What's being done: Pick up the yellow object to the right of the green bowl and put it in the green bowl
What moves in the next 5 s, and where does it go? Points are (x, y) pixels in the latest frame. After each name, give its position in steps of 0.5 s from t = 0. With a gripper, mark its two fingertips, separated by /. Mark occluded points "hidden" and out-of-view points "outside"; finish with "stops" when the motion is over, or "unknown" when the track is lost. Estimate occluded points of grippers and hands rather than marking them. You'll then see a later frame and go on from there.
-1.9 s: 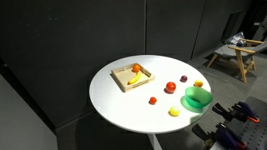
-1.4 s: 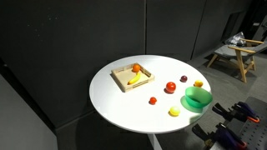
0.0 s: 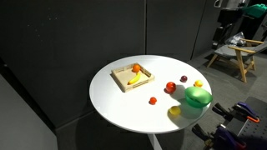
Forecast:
gripper: (221, 45)/(215, 50) (215, 51)/(207, 56) (216, 57)/(207, 62) (216, 62)/(207, 66) (217, 65)/(207, 69) (217, 65)/(207, 69) (215, 69)/(205, 73) (213, 74)/(203, 77) (213, 74)/(204, 78) (209, 76)/(200, 80) (208, 79)/(200, 82)

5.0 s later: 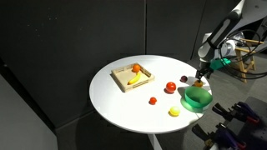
yellow-orange round fruit: (199, 84) (199, 84) (199, 84) (199, 84) (200, 83) (202, 83) (202, 79) (202, 77) (203, 75) (203, 73) (202, 76)
gripper: (208, 79)/(200, 82) (207, 80)/(199, 83) (206, 80)/(198, 83) (206, 81)/(198, 84) (205, 82)/(199, 85) (207, 83)/(201, 85) (206, 79)/(201, 81) (206, 74)/(200, 76) (208, 71)/(203, 74) (208, 73)/(202, 76) (203, 75)/(198, 79)

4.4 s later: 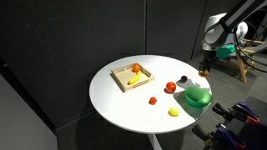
yellow-orange round fruit: (204, 73) (202, 75) (200, 77) (200, 80) (200, 83) (201, 86) (201, 88) (201, 92) (200, 95) (197, 97) (194, 99)
gripper: (208, 72)/(203, 75) (204, 75)/(199, 78) (202, 76)/(197, 80) (205, 78)/(201, 82) (205, 80)/(202, 85) (205, 83)/(202, 88) (206, 86)/(203, 91) (206, 89)/(203, 94) (206, 89)/(203, 96) (207, 88)/(203, 96) (212, 86)/(206, 93)

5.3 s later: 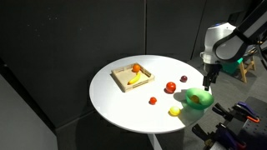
gripper: (214, 83)/(207, 90) (216, 76)/(207, 82) (216, 70)/(207, 75) (219, 64)/(211, 69) (226, 59)/(218, 64) (229, 56)/(221, 61) (229, 57)/(220, 62) (225, 59)/(217, 66) (223, 63)/(214, 69) stops

